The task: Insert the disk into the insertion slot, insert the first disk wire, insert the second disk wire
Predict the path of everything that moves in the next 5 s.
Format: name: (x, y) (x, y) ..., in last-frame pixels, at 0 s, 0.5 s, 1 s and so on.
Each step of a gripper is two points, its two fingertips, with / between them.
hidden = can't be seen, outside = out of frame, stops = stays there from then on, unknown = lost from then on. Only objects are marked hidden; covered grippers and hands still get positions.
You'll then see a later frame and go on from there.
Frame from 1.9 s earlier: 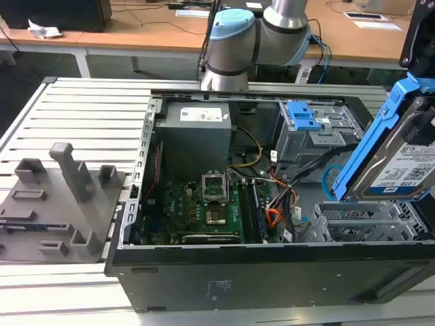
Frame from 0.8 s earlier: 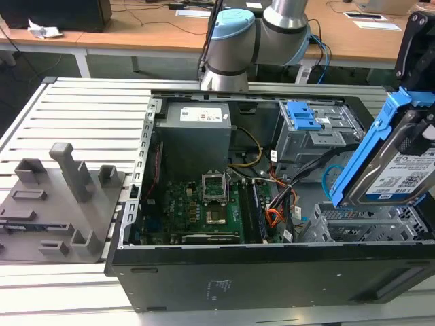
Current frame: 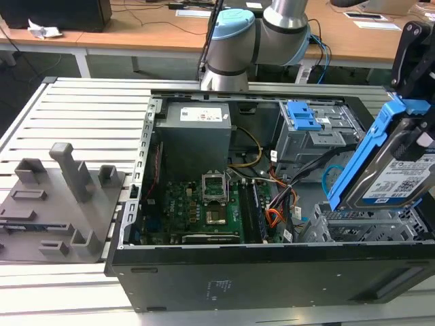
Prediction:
hard disk in blue caddy: (396, 160) (395, 162) (395, 163) (394, 164) (393, 162) (389, 169) (384, 175) (381, 180) (379, 182) (377, 185) (372, 192)
gripper: (387, 137)/(400, 156) (385, 140)/(398, 158) (383, 143)/(396, 161) (384, 143)/(396, 160) (383, 138)/(395, 156) (378, 147)/(389, 164) (374, 153)/(384, 170) (368, 162)/(378, 179) (366, 165)/(375, 182) (363, 168)/(373, 185) (361, 172)/(370, 189)

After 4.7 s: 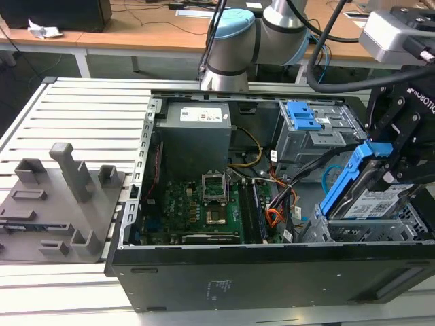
hard disk in blue caddy: (376, 186) (369, 196) (363, 206) (356, 216) (348, 231) stops
gripper: (362, 170)/(372, 187) (359, 174)/(368, 191) (356, 179)/(365, 196) (356, 179)/(364, 196) (355, 177)/(366, 198) (355, 178)/(365, 197) (360, 187)/(360, 188) (360, 187)/(360, 188) (362, 187)/(362, 187) (362, 189)/(363, 189) (358, 194)/(358, 195)

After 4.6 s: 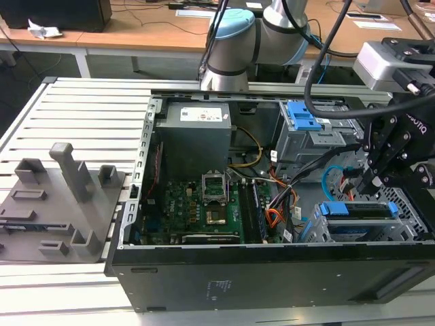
gripper: (362, 190)/(362, 190) (357, 196)/(357, 196) (356, 199)/(356, 199) (357, 200)/(357, 200) (357, 200)/(358, 200) (357, 200)/(358, 200) (362, 200)/(362, 200) (369, 195)/(369, 196) (372, 192)/(372, 192) (372, 191)/(372, 192) (369, 187)/(375, 197)

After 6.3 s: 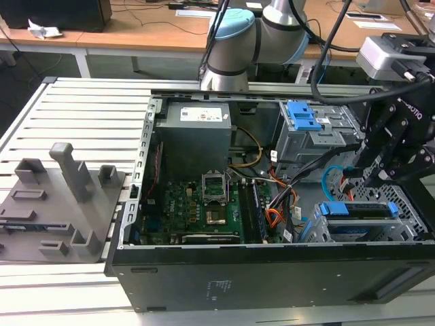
gripper: (359, 167)/(369, 185) (358, 166)/(367, 184) (355, 162)/(364, 178) (351, 162)/(359, 178) (348, 166)/(356, 182) (348, 167)/(356, 182) (351, 172)/(353, 177) (351, 172)/(353, 177) (354, 173)/(356, 177) (357, 178)/(359, 183) (361, 185)/(363, 190)

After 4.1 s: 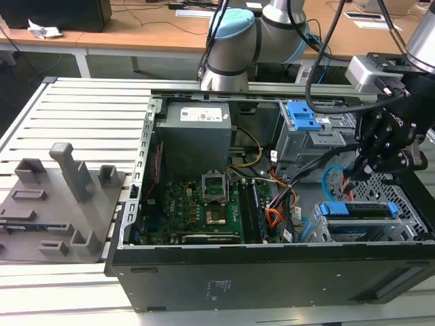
red and orange disk power wire: (347, 188) (348, 189) (349, 190) (350, 191) (350, 192) (352, 193) (354, 195) stops
gripper: (354, 174)/(357, 178) (357, 179)/(360, 184) (361, 187)/(364, 191) (361, 189)/(364, 194) (360, 190)/(363, 195) (362, 193)/(364, 198) (366, 197)/(369, 202) (369, 198)/(371, 203) (369, 201)/(372, 206) stops

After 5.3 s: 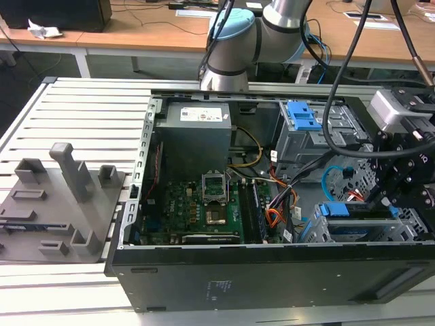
gripper: (370, 203)/(372, 208) (368, 200)/(373, 210) (374, 194)/(379, 203) (379, 187)/(385, 197) (382, 191)/(382, 192) (381, 191)/(382, 191) (369, 191)/(369, 191) (363, 191)/(363, 191) (363, 191)/(363, 191) (363, 191)/(363, 191) (360, 185)/(366, 198)

